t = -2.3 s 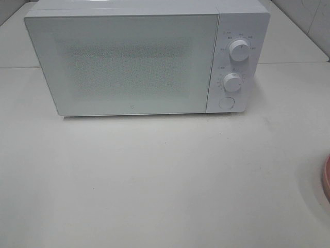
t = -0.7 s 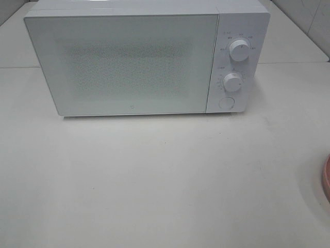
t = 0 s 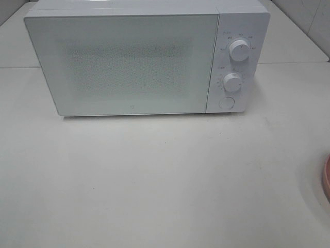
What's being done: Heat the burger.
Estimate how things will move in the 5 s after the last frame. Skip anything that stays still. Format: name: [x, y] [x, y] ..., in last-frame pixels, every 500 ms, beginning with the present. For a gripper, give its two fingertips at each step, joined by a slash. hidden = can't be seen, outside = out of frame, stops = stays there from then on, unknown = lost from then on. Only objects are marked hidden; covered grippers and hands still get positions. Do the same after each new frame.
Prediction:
black robot gripper: outside outside [310, 52]/[313, 48] [281, 72]/[284, 68] [258, 86]/[262, 82] [234, 104]/[238, 101] [234, 103]/[238, 102] [241, 103]/[244, 105] [248, 106]/[249, 110] [247, 109]/[248, 113] [242, 120]/[243, 124]

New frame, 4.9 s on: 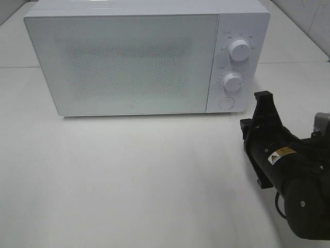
white microwave door: [127, 67] [127, 67] [127, 67] [127, 67] [127, 68] [123, 74] [104, 99] [92, 112] [87, 116] stops
black robot gripper: [243, 121]/[244, 125] [237, 114]/[238, 118] [232, 107]/[232, 111] [227, 102]/[228, 105] [225, 101]/[226, 105] [224, 101]/[224, 104] [224, 101]/[224, 104] [222, 100]/[223, 103] [220, 97]/[220, 101] [221, 97]/[223, 101] [231, 115]/[233, 116]

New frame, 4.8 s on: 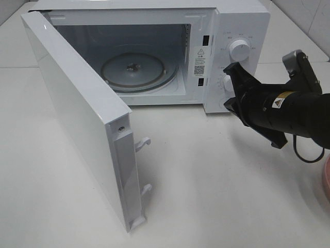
black robot gripper: [226, 103]/[228, 106] [239, 134]/[240, 130] [264, 142]/[268, 135] [290, 151]/[296, 140] [311, 160]/[320, 147] [314, 175]/[327, 158] [322, 186]/[329, 166] [327, 191]/[329, 169] [328, 193]/[329, 172] [329, 195]/[329, 174] [329, 188]/[329, 179]

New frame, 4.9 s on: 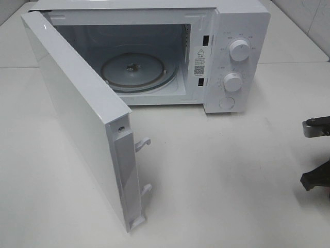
pink plate: hidden hidden hidden hidden hidden hidden hidden [329, 163] [329, 163] [324, 164] [311, 167]
burger with lettuce: hidden hidden hidden hidden hidden hidden hidden [329, 138] [329, 139] [316, 140] [301, 143]
black robot gripper: [329, 189]/[329, 179] [329, 186]/[329, 178] [329, 183]/[329, 175] [329, 185]/[329, 176] [329, 186]/[329, 176] [329, 184]/[329, 174] [329, 182]/[329, 171] [329, 174]/[329, 164] [329, 167]/[329, 157] stops

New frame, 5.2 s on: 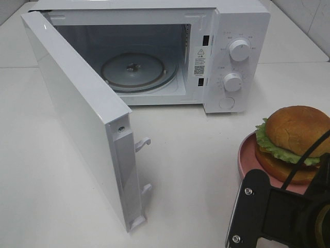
pink plate: [306, 168] [287, 166] [267, 163] [247, 154] [226, 146] [212, 137] [193, 131] [188, 125] [177, 115] [162, 104] [147, 93]
burger with lettuce: [295, 144] [272, 140] [248, 136] [226, 126] [204, 119] [190, 112] [169, 109] [166, 103] [156, 93] [142, 84] [128, 74]
black robot gripper: [327, 166]/[329, 156] [310, 161]/[312, 151] [293, 157]/[295, 146] [274, 146]/[275, 135] [253, 136]/[253, 125] [242, 125]/[242, 114] [230, 118]/[229, 107] [230, 108]/[229, 97] [221, 97]/[220, 86] [202, 87]/[200, 77] [180, 75]/[179, 65]

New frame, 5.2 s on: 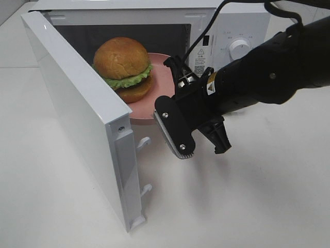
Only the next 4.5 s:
pink plate: [141, 88] [135, 77] [136, 72] [137, 68] [140, 66] [144, 65] stops
burger with lettuce: [123, 70] [117, 61] [122, 54] [125, 51] [129, 50] [133, 50] stops
black robot gripper: [172, 70]/[170, 61] [160, 60]/[158, 52] [155, 56]/[154, 49] [152, 55]/[150, 47] [151, 55]/[150, 47] [152, 56]/[151, 48] [150, 61]/[150, 41] [155, 67]/[155, 39] [160, 75]/[163, 39] [170, 91]/[179, 50]

